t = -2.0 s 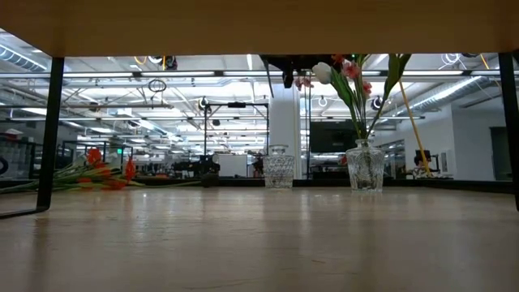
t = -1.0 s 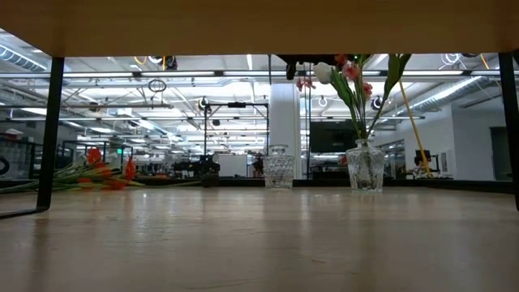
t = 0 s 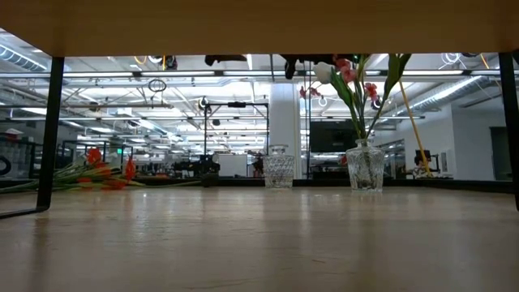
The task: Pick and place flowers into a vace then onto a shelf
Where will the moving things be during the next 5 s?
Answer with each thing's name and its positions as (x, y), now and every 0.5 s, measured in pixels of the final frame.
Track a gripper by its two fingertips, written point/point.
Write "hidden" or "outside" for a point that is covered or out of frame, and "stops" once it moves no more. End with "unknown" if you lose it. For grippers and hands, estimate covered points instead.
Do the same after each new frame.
red flower bunch: (269, 22) (267, 22) (266, 23) (263, 22) (261, 21) (260, 20) (257, 20) (257, 22) (258, 35) (268, 56) (277, 72)
left gripper: (269, 42)/(264, 20) (269, 42)/(264, 20) (268, 39)/(264, 25) (264, 36)/(263, 32) (264, 36)/(262, 32) (264, 36)/(262, 32) (261, 36)/(260, 32) (262, 37)/(260, 34) (262, 44)/(261, 41) (275, 62)/(274, 59) (285, 79)/(283, 75)
right gripper: (269, 46)/(272, 43) (268, 46)/(270, 43) (267, 46)/(269, 43) (264, 45)/(266, 41) (262, 46)/(266, 39) (261, 47)/(267, 34) (268, 40)/(278, 24) (278, 51)/(290, 31) (297, 60)/(308, 41) (306, 63)/(316, 45) (306, 63)/(316, 45)

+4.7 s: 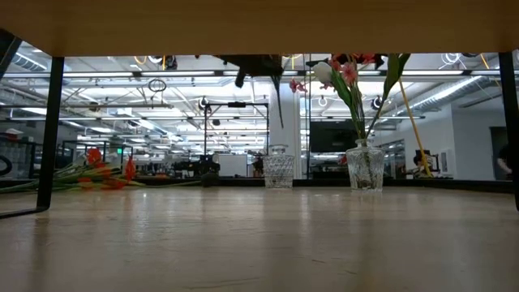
red flower bunch: (275, 66) (278, 76) (281, 87) (283, 95) (284, 99) (284, 103) (286, 109) (287, 118) stops
left gripper: (284, 71)/(282, 68) (285, 84)/(284, 80) (287, 96)/(286, 92) (288, 104)/(287, 100) (287, 105)/(287, 102) (287, 106)/(286, 103) (285, 111)/(293, 103) (281, 117)/(304, 101) outside outside outside
right gripper: (306, 63)/(316, 45) (306, 63)/(316, 45) (306, 63)/(316, 45) (306, 63)/(316, 45) (306, 63)/(316, 45) (306, 63)/(316, 45) (305, 64)/(314, 48) (305, 66)/(310, 53) (305, 67)/(308, 54) (304, 70)/(306, 57) (304, 71)/(305, 58)

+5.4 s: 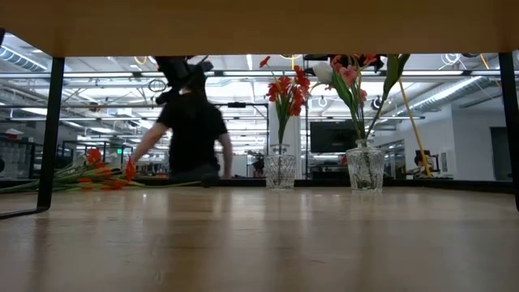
wooden shelf with black legs: (272, 53) (277, 53) (279, 53) (281, 53) (285, 53) (288, 52) (292, 53) stops
left gripper: (195, 104)/(208, 101) (192, 136)/(197, 129) (177, 147)/(182, 143) (171, 158)/(176, 155) (173, 176)/(179, 173) (178, 170)/(182, 168) (182, 170)/(185, 167) (180, 171)/(184, 169) (168, 174)/(173, 172) (160, 180)/(167, 178) (166, 186)/(171, 183)
right gripper: (304, 71)/(305, 58) (305, 74)/(304, 61) (307, 80)/(303, 67) (306, 79)/(303, 65) (305, 77)/(302, 63) (305, 77)/(302, 63) (305, 77)/(302, 63) (305, 77)/(302, 64) (306, 79)/(303, 66) (309, 85)/(307, 69) (311, 89)/(310, 70)

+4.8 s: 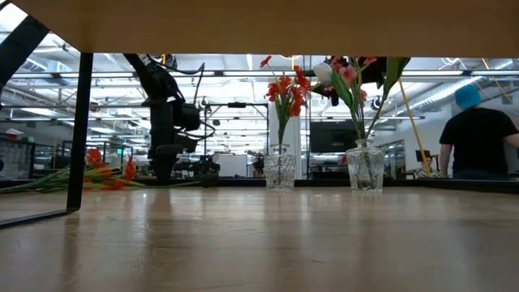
dark flower on long stem: (177, 182) (177, 182) (177, 182) (180, 173) (182, 157) (198, 106) hidden hidden hidden (279, 69) (280, 87)
left gripper: (161, 186)/(167, 183) (173, 186)/(177, 183) (171, 187)/(174, 185) (178, 177)/(181, 176) (186, 158)/(189, 157) (204, 100)/(207, 98) (234, 49)/(235, 46) (254, 43)/(254, 40) (266, 55)/(266, 52) (278, 67)/(277, 64) (285, 80)/(284, 77)
right gripper: (311, 89)/(311, 71) (311, 88)/(310, 69) (311, 88)/(310, 69) (311, 88)/(310, 69) (311, 88)/(310, 69) (311, 88)/(310, 69) (308, 86)/(304, 68) (306, 84)/(300, 67) stops

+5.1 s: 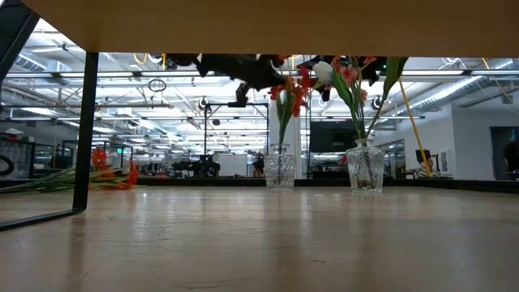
dark flower on long stem: (281, 91) (281, 106) (281, 107) (281, 108) (281, 110) (281, 121) (284, 130) stops
left gripper: (286, 83)/(285, 79) (289, 100)/(288, 96) (288, 101)/(290, 95) (291, 97)/(292, 92) (295, 80)/(296, 73) (285, 84)/(287, 75) (242, 62)/(252, 45) (143, 99)/(168, 97) (93, 132)/(122, 134) (54, 153)/(83, 155) (36, 173)/(65, 176)

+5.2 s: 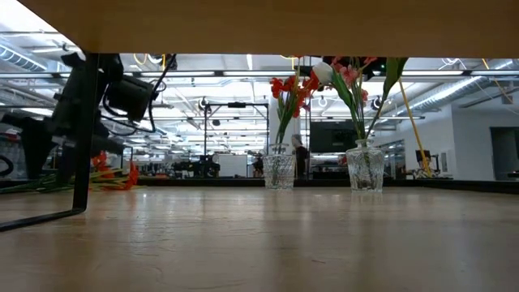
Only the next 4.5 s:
orange flower bunch: (77, 176) (84, 177) (139, 161) (200, 84) (219, 45) (245, 63) (271, 81) (280, 92) (283, 100) (289, 114)
left gripper: (33, 182)/(62, 185) (55, 193)/(61, 193) (113, 175)/(118, 174) (191, 105)/(195, 101) (226, 71)/(228, 68) (248, 78)/(249, 74) (270, 85)/(271, 81) (279, 95)/(279, 91) (279, 103)/(279, 98) (284, 122)/(285, 118)
right gripper: (304, 82)/(295, 67) (300, 80)/(290, 67) (301, 74)/(292, 56) (301, 74)/(289, 55) (300, 73)/(286, 55) (300, 73)/(288, 55) stops

